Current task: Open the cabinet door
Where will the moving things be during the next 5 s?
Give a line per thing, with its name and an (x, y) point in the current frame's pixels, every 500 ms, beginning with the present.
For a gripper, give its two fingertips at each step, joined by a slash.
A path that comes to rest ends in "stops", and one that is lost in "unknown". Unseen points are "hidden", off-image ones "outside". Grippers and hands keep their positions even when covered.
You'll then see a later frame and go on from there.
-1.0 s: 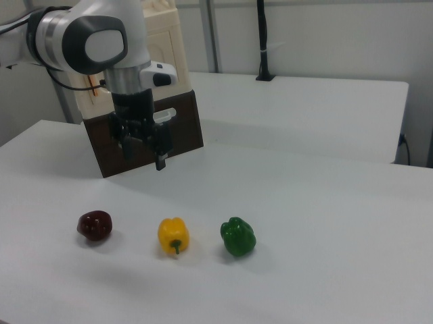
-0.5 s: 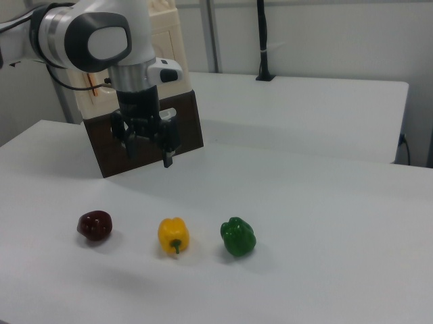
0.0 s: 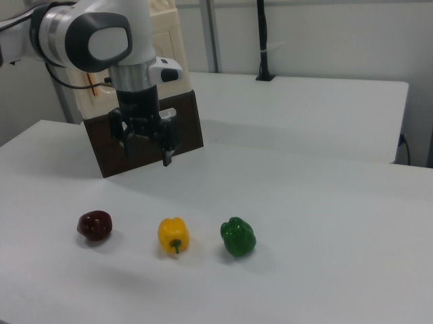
cream cabinet door with orange handle: (131, 68) (131, 68) (131, 68) (131, 68) (131, 68) (132, 69) (133, 69) (135, 70) (144, 73) (155, 74) (158, 74)
gripper: (167, 164)/(132, 156) (171, 142)/(138, 134) (156, 112)/(124, 108) (116, 96)/(85, 93) (107, 76)/(78, 77) (94, 77)/(88, 77) (94, 77)/(88, 77) (100, 84)/(94, 85) (135, 103)/(125, 102) (186, 132)/(167, 128) (191, 162)/(162, 155)

